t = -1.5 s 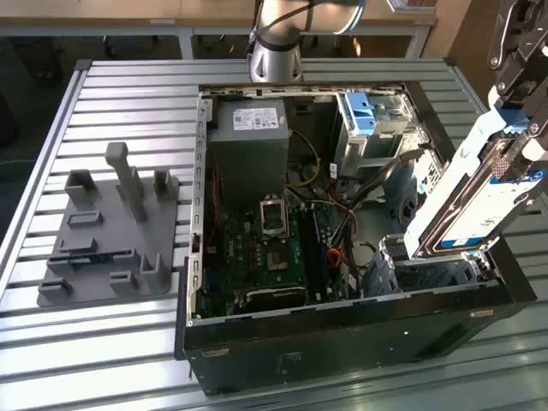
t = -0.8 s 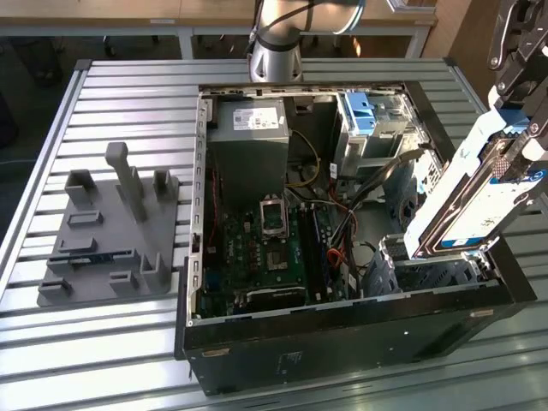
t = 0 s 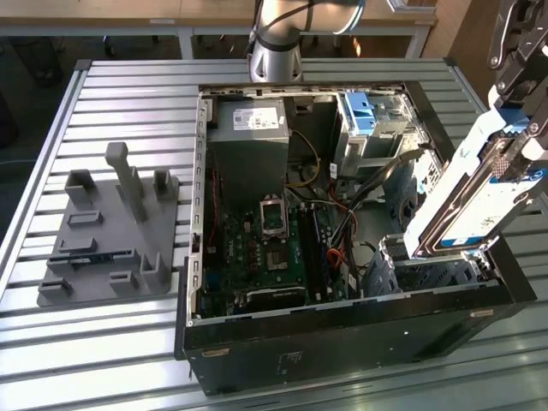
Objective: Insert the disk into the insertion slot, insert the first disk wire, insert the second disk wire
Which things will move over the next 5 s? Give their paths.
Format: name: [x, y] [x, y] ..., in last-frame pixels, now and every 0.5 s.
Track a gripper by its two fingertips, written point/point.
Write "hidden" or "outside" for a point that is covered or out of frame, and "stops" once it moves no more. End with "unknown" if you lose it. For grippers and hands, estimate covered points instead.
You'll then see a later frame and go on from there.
hard disk in blue caddy: [486, 185] [484, 181] [482, 176] [479, 172] [477, 168] [475, 168] [472, 171] [470, 174] [467, 177] [465, 180] [462, 183]
gripper: [484, 129]/[502, 149] [481, 125]/[498, 146] [479, 121]/[496, 143] [479, 121]/[495, 142] [473, 116]/[490, 137] [473, 116]/[489, 137] [473, 119]/[489, 139] [471, 123]/[487, 143] [467, 128]/[483, 147] [464, 130]/[479, 150] [461, 133]/[477, 153]

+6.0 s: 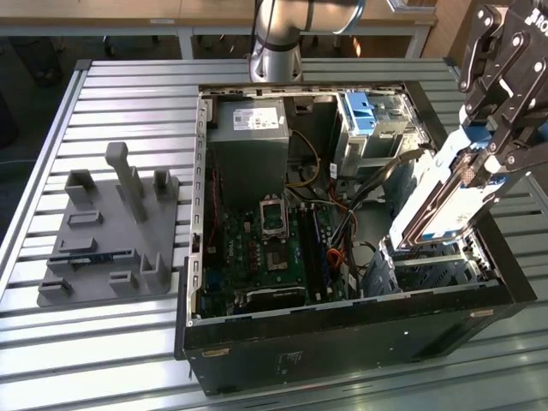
hard disk in blue caddy: [457, 190] [455, 193] [453, 197] [452, 199] stops
gripper: [458, 141]/[473, 160] [456, 144]/[471, 164] [456, 147]/[471, 166] [456, 150]/[471, 169] [454, 152]/[469, 171] [453, 154]/[467, 173] [452, 154]/[467, 173] [453, 152]/[468, 171] [453, 153]/[467, 172] [450, 158]/[464, 177] [450, 158]/[464, 177]

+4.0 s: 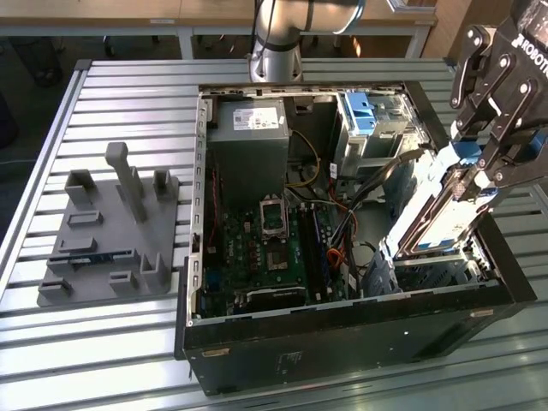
hard disk in blue caddy: [449, 203] [450, 203] [451, 202] [452, 202] [452, 202] [452, 202] [451, 203] [450, 204] [448, 207] [445, 210] [441, 216]
gripper: [453, 153]/[467, 172] [450, 158]/[464, 177] [450, 158]/[464, 177] [454, 152]/[468, 172] [454, 152]/[468, 171] [455, 152]/[468, 171] [453, 153]/[467, 172] [452, 154]/[465, 173] [450, 155]/[464, 174] [448, 159]/[461, 178] [443, 166]/[456, 184]

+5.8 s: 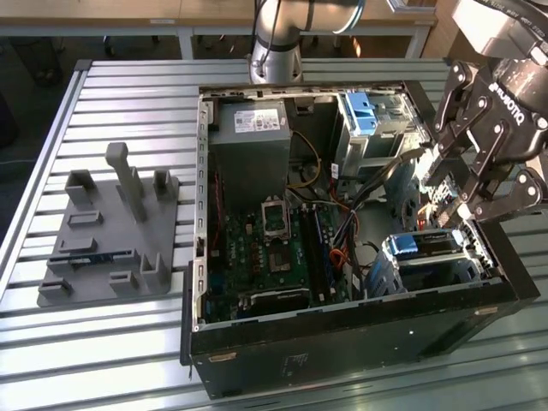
gripper: [437, 174]/[452, 195] [435, 170]/[457, 201] [435, 170]/[457, 201] [435, 170]/[458, 201] [435, 170]/[458, 201] [438, 169]/[460, 201] [447, 168]/[469, 199] [445, 166]/[468, 196] [444, 160]/[466, 190] [452, 160]/[474, 188] [460, 160]/[482, 188]

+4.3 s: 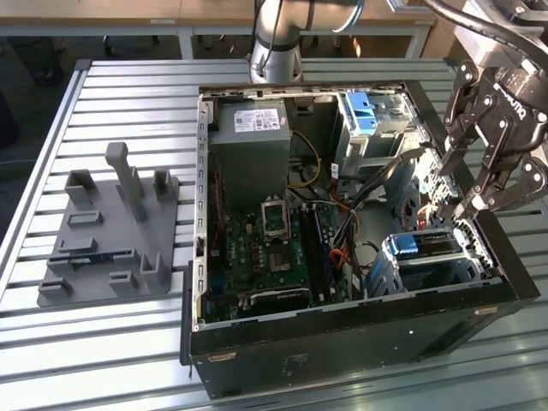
gripper: [449, 160]/[470, 188] [457, 160]/[479, 188] [461, 161]/[482, 188] [461, 164]/[482, 191] [458, 167]/[479, 193] [453, 168]/[469, 188] [451, 169]/[462, 183] [453, 172]/[465, 185] [453, 174]/[464, 188] [452, 178]/[462, 191] [451, 180]/[461, 193]

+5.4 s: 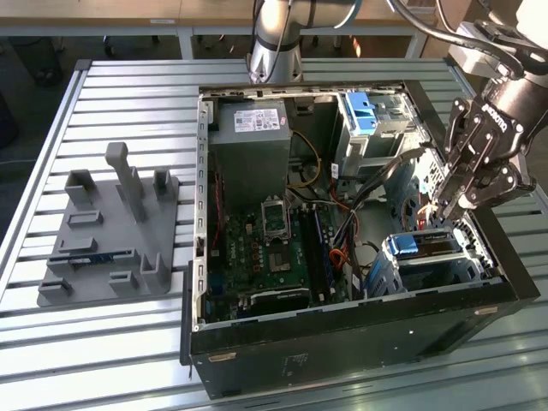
gripper: [450, 181]/[460, 194] [450, 181]/[461, 194] [450, 181]/[461, 194] [452, 184]/[459, 192] [454, 187]/[457, 190] stops

